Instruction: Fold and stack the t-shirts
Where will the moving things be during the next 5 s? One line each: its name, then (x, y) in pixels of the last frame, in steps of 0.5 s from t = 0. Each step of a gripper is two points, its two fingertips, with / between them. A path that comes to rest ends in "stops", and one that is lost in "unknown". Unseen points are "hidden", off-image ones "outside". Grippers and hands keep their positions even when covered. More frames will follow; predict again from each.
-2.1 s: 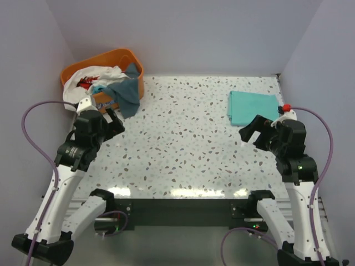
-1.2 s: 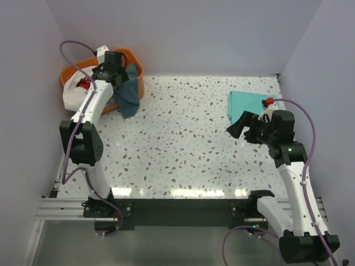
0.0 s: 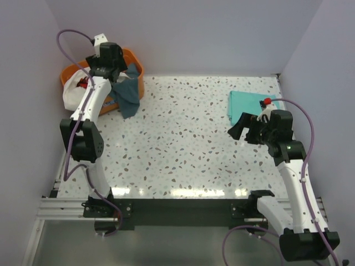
white t-shirt with red print: (92, 83) (94, 75) (102, 52) (113, 68) (172, 103) (201, 151) (198, 156) (198, 156) (199, 153) (200, 141) (191, 117)
robot's left gripper: (100, 72)/(118, 65) (111, 69)/(112, 69) outside outside (173, 58)/(173, 58) (145, 157)/(161, 153) (152, 189)/(168, 186) (159, 195)/(169, 194) (161, 187)/(161, 187) (163, 138)/(163, 138) (106, 80)/(106, 80)
robot's right gripper: (229, 131)/(246, 134) (230, 131)/(247, 134) (229, 131)/(246, 134) (229, 130)/(246, 134) (249, 126)/(269, 134) (242, 135)/(261, 142) (226, 143)/(245, 148) (231, 155)/(249, 162) (229, 159)/(234, 161) (243, 109)/(244, 109) (284, 74)/(284, 74)

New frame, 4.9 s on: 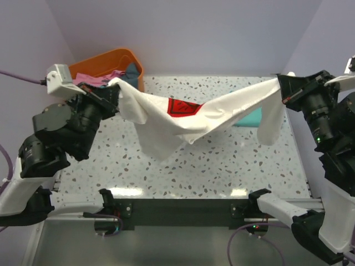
white t-shirt with red print: (194, 116) (178, 119) (194, 71) (185, 99) (185, 141) (185, 141) (183, 141) (182, 140) (189, 136) stops
robot's left gripper: (120, 85)/(120, 85) (114, 54)/(114, 54) (128, 28)/(128, 28) (125, 113)/(125, 113) (115, 170)/(131, 158) (147, 135)/(165, 130) (148, 150)/(165, 147) (176, 180)/(192, 179) (211, 159)/(228, 159) (162, 133)/(181, 130) (147, 136)/(160, 134)
robot's right gripper: (281, 74)/(282, 75) (246, 59)/(247, 59) outside (252, 103)/(253, 103) (233, 157)/(252, 166) (212, 149)/(231, 154) (211, 157)/(229, 160) (183, 129)/(200, 128) (168, 104)/(182, 104) (203, 94)/(219, 96) (219, 155)/(238, 159)

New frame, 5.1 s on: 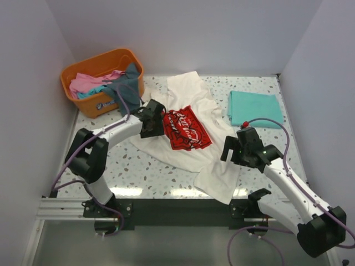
white t-shirt with red print: (191, 135) (191, 135) (191, 135) (191, 135) (193, 127) (196, 109) (199, 119) (194, 135) (189, 138) (194, 124) (187, 143)
robot's left gripper: (149, 136)/(161, 134) (154, 140)/(156, 140) (150, 146)/(150, 146) (145, 150)/(145, 150) (146, 138)/(147, 138) (127, 63)/(127, 63) (77, 56)/(77, 56) (122, 66)/(122, 66) (139, 93)/(139, 93) (112, 65)/(112, 65) (7, 118)/(7, 119)
robot's right gripper: (221, 158)/(240, 162) (219, 170)/(238, 173) (214, 196)/(235, 195) (212, 201)/(229, 200) (221, 174)/(221, 174) (268, 82)/(268, 82) (314, 70)/(315, 69) (264, 31)/(264, 31) (234, 63)/(234, 63) (276, 44)/(277, 44) outside

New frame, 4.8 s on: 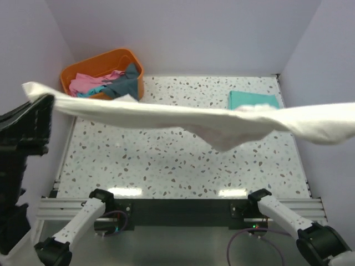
white t-shirt with red print: (200, 119) (169, 180) (186, 158) (186, 161) (186, 163) (184, 173) stops
robot's left gripper: (50, 89)/(50, 89) (26, 105)/(27, 106) (129, 101)/(130, 101) (139, 101)/(139, 101) (134, 112)/(135, 112) (129, 133)/(129, 133) (127, 136)/(127, 135) (128, 114)/(129, 113) (112, 144)/(129, 135) (124, 125)/(140, 117) (128, 132)/(144, 125)
robot's right gripper: outside outside (236, 72)/(236, 72) (226, 83)/(226, 83) (230, 101)/(230, 101) (231, 153)/(231, 154) (234, 170)/(234, 170) (236, 148)/(237, 148) (221, 175)/(238, 179) (207, 149)/(225, 153) (204, 167)/(221, 171)

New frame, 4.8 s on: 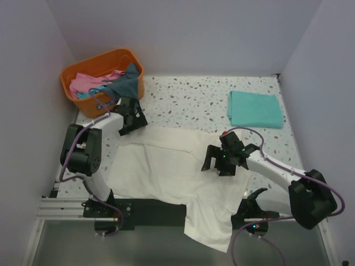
white t-shirt with red print: (184, 174) (184, 173) (184, 173) (188, 158) (192, 152) (194, 150) (194, 150) (194, 150) (194, 150) (194, 149) (192, 143)
folded teal t-shirt: (255, 109) (255, 109) (255, 109) (256, 105) (259, 102) stops
robot's left gripper: (128, 132)/(144, 125) (128, 130)/(144, 124) (128, 130)/(144, 123) (132, 120)/(147, 114) (134, 118)/(150, 112) (127, 119)/(145, 112) (115, 176)/(132, 164) (119, 180)/(127, 173) (127, 170)/(127, 170) (127, 168)/(127, 168) (128, 154)/(128, 154)
robot's right gripper: (202, 169)/(219, 174) (223, 133)/(240, 139) (236, 138)/(245, 141) (240, 122)/(241, 122) (239, 113)/(248, 114) (220, 122)/(239, 124) (197, 196)/(215, 185) (205, 203)/(223, 193) (212, 214)/(224, 204) (222, 198)/(222, 198) (223, 160)/(223, 160)

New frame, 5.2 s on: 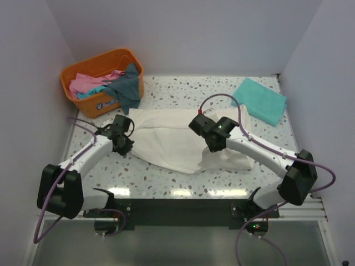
white t-shirt with red print: (191, 140) (190, 135) (189, 132) (189, 132) (189, 132) (188, 133) (188, 133) (187, 133) (186, 134) (183, 134) (175, 124)
robot's left gripper: (129, 150)/(129, 150) (126, 136)/(126, 136) (127, 133)/(129, 130) (123, 128)/(137, 116) (136, 129)/(151, 121) (133, 129)/(148, 121) (131, 129)/(147, 121) (129, 129)/(145, 122) (127, 130)/(143, 123) (125, 145)/(141, 137) (169, 169)/(184, 161)
robot's right gripper: (220, 146)/(220, 146) (222, 120)/(222, 120) (222, 112)/(223, 111) (216, 125)/(235, 123) (215, 122)/(233, 121) (220, 118)/(237, 117) (218, 121)/(236, 118) (228, 114)/(244, 111) (222, 112)/(240, 110) (210, 133)/(227, 134) (173, 99)/(187, 95)

